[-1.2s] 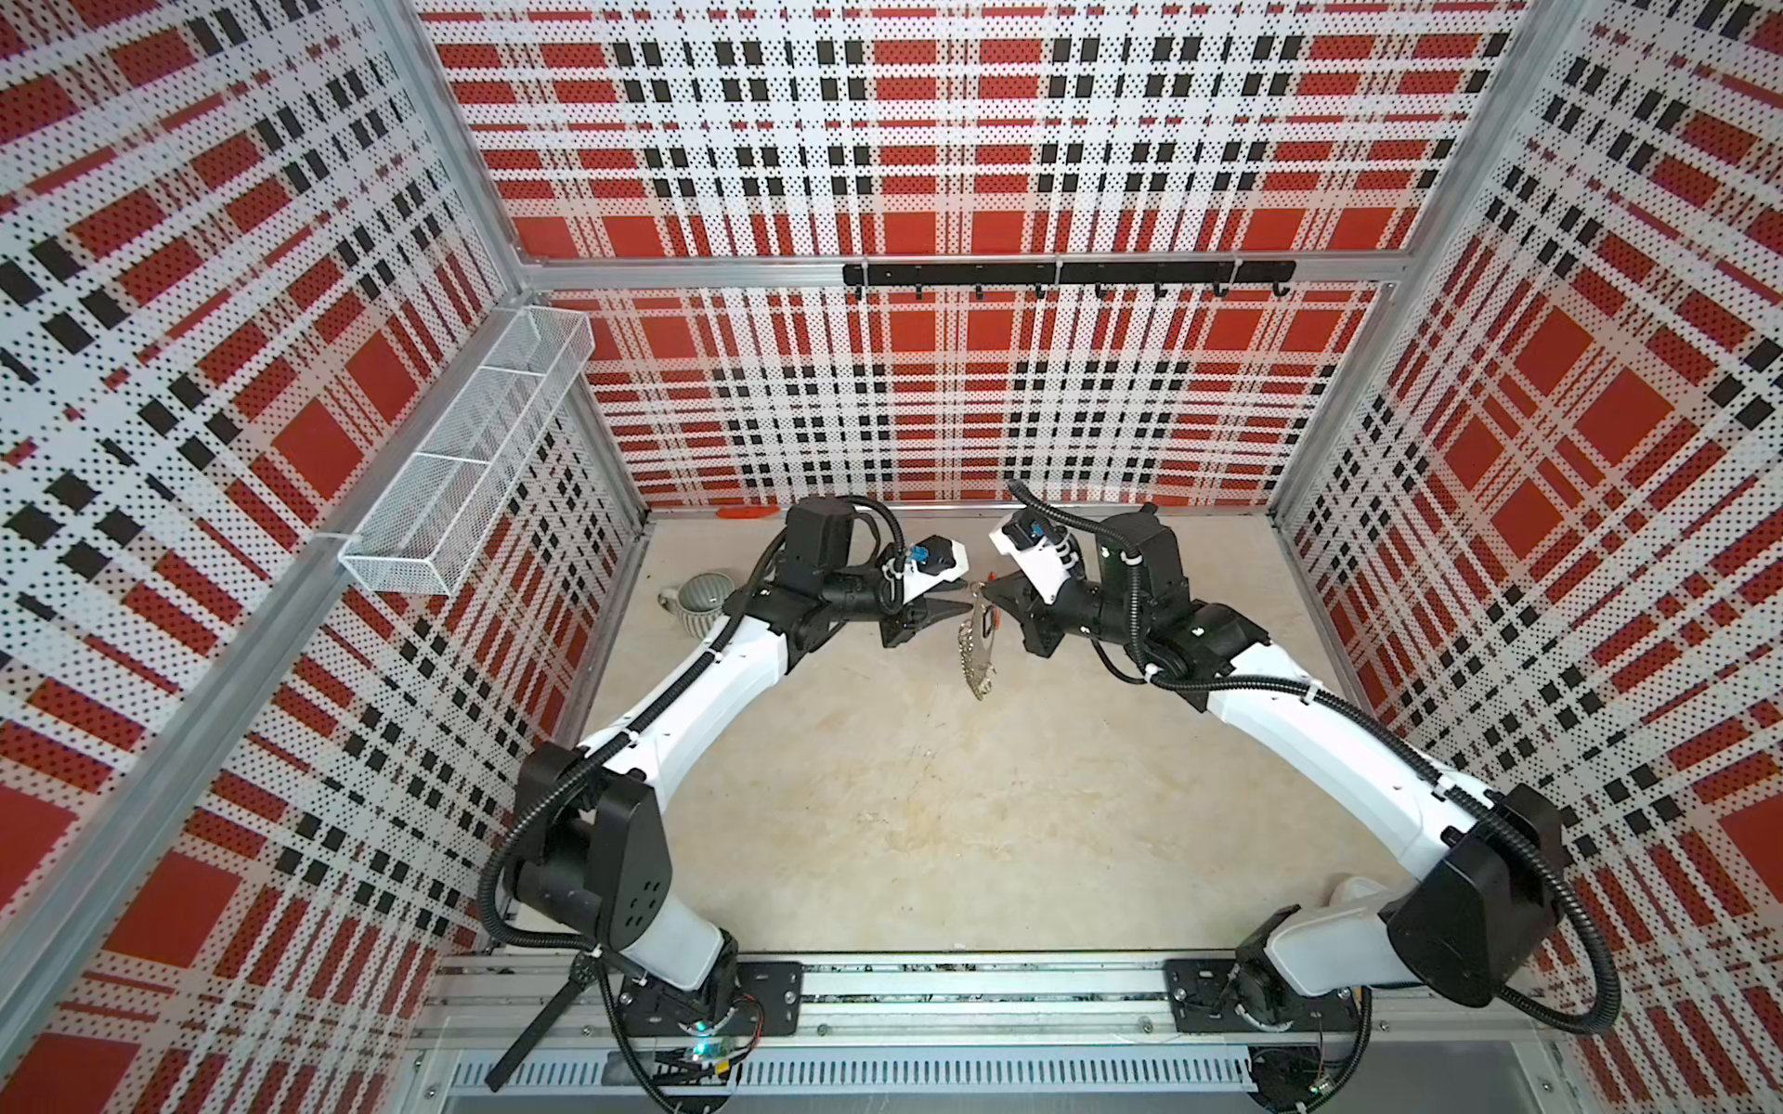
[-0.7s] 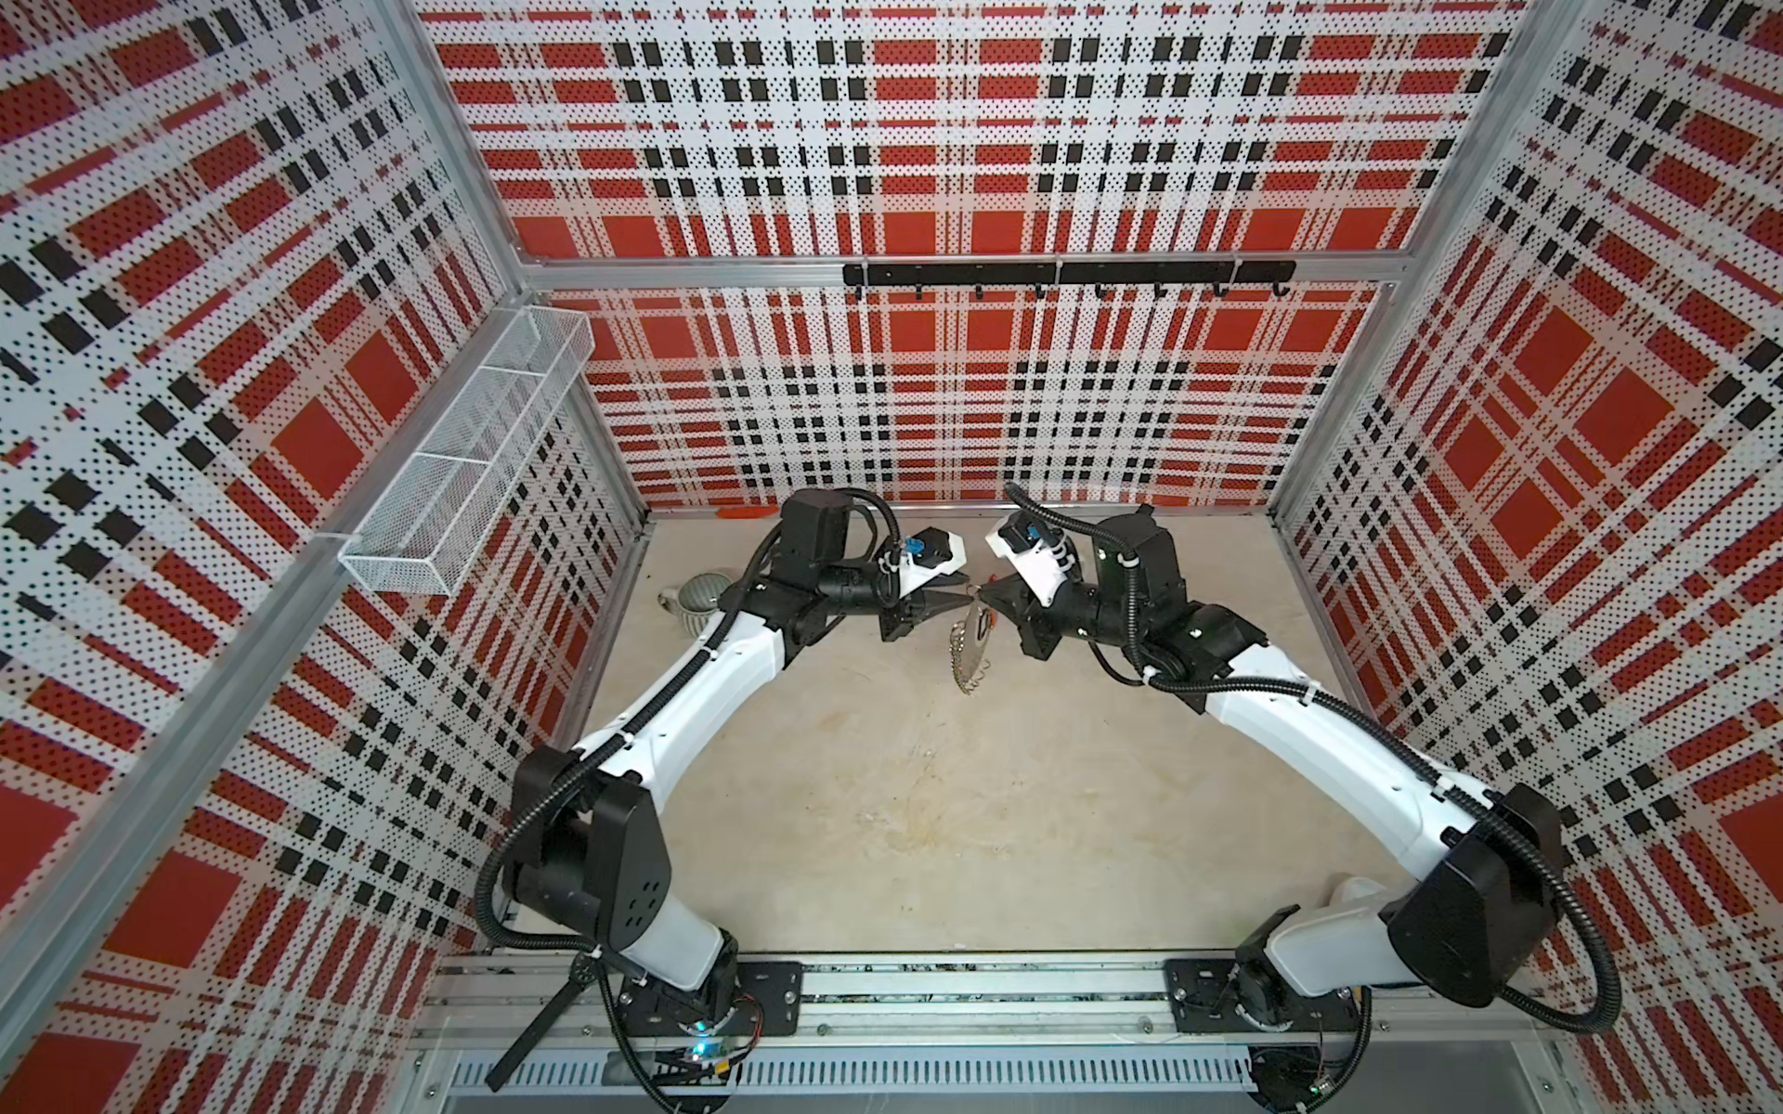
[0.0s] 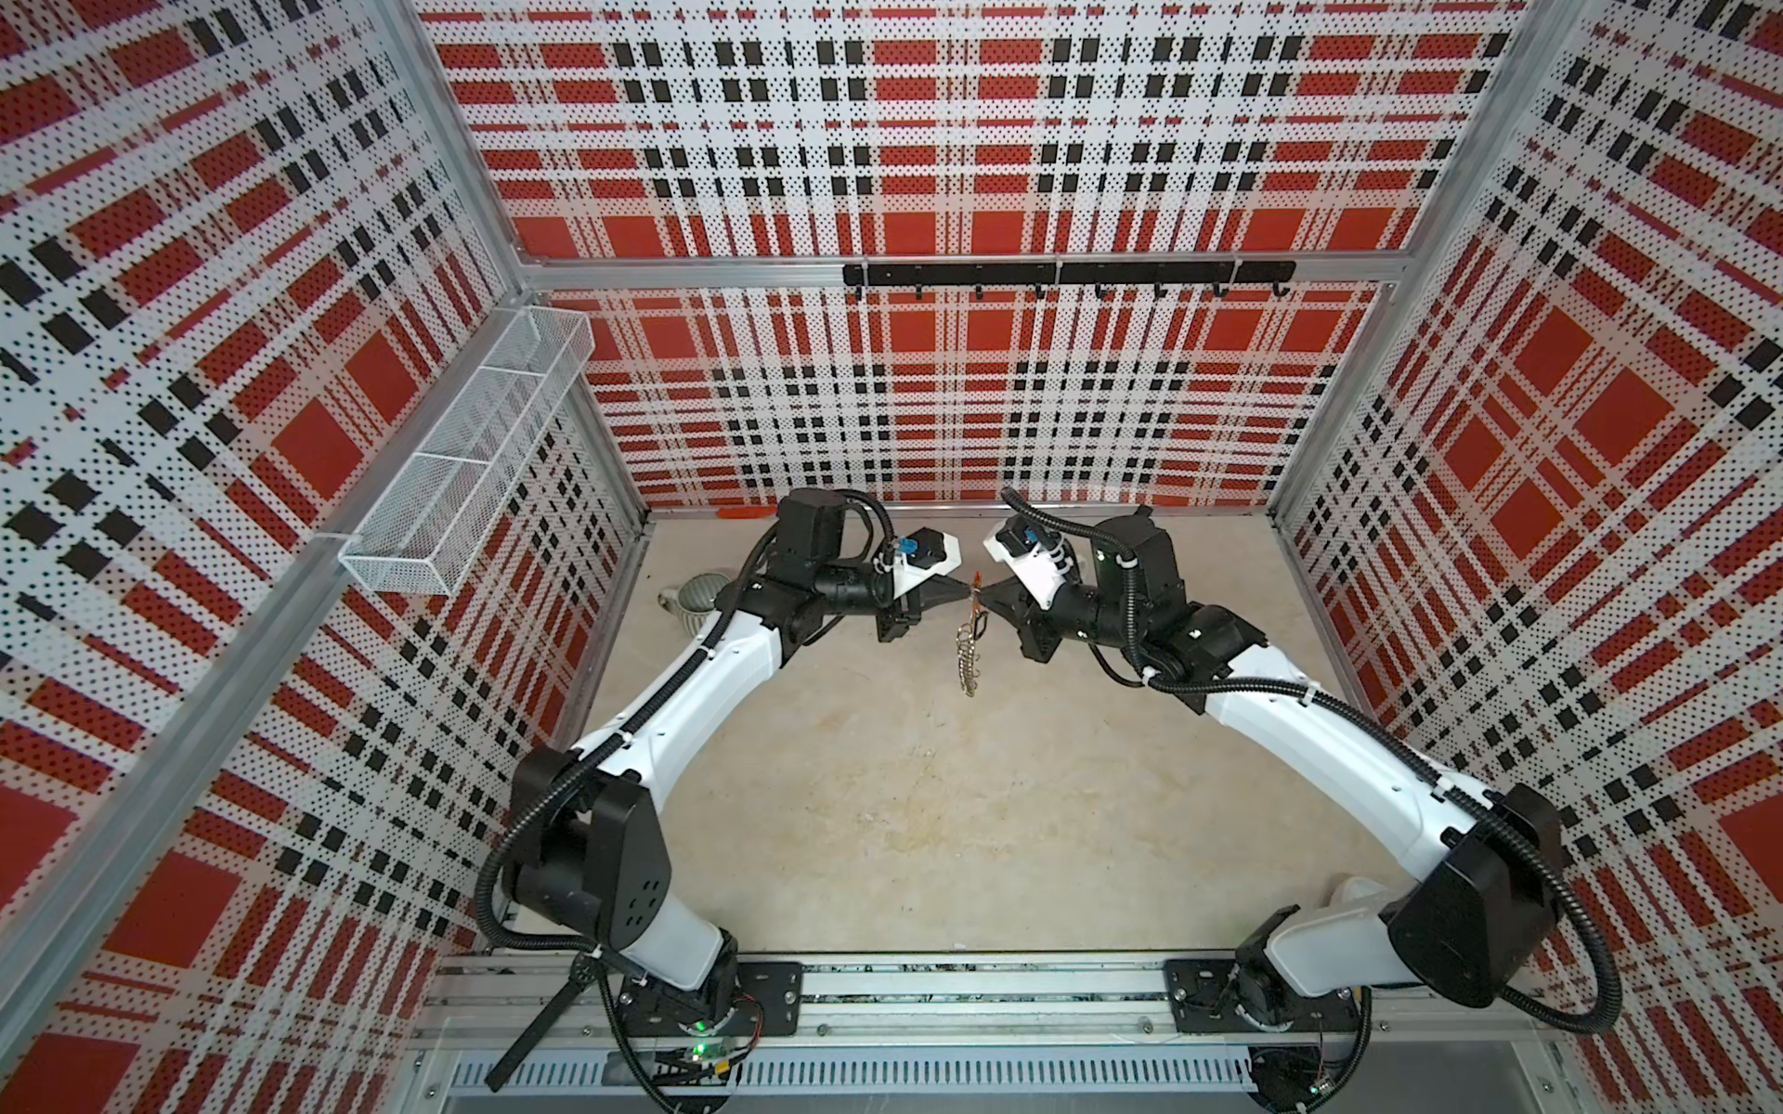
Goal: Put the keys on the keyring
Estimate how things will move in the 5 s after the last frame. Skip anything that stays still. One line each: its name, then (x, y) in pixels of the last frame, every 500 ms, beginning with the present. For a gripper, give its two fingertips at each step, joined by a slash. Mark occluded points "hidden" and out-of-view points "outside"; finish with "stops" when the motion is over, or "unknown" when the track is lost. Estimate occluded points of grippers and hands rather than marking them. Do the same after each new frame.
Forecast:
robot's right gripper: (978, 598)/(978, 597) (975, 602)/(976, 601) (973, 587)/(987, 571) (995, 573)/(1001, 562) (977, 580)/(979, 575) (1005, 557)/(1010, 550) (1006, 558)/(1010, 545) (989, 570)/(992, 557) stops

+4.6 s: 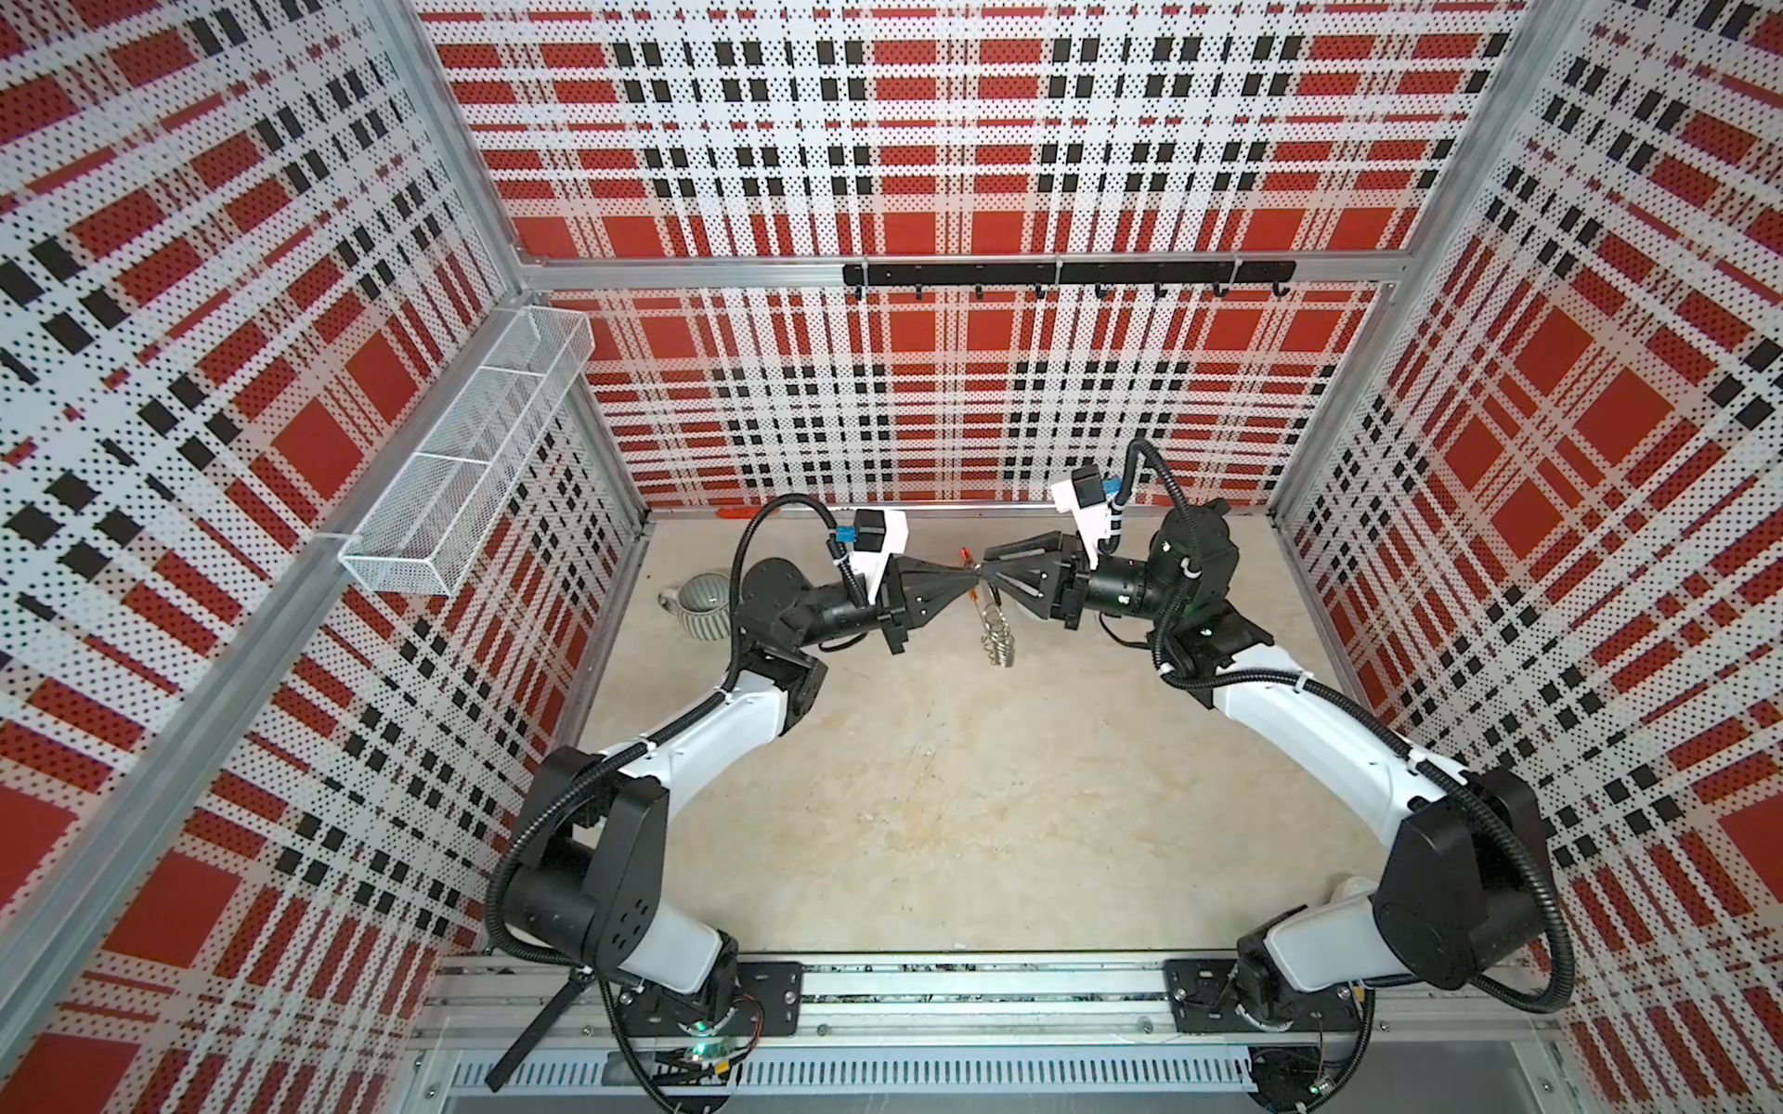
grey keyring plate with red handle: (989, 613) (982, 611) (981, 614) (980, 626) (968, 644) (979, 674) (1031, 738) stops
small key with black tag: (989, 596) (987, 596) (988, 598) (987, 608) (972, 623) (965, 638) (1017, 702) stops
robot's left gripper: (976, 576)/(976, 578) (976, 577)/(976, 579) (975, 575)/(975, 576) (889, 544)/(936, 584) (812, 580)/(876, 591) (811, 594)/(875, 604) (828, 599)/(891, 609) (727, 630)/(802, 620) (670, 666)/(742, 644) stops
robot's right gripper: (982, 571)/(985, 559) (979, 573)/(980, 566) (979, 571)/(980, 569) (980, 573)/(980, 572) (966, 604)/(966, 604) (962, 613)/(963, 613) (1007, 665)/(1024, 667) (1166, 578)/(1238, 597) (1185, 636)/(1256, 650) stops

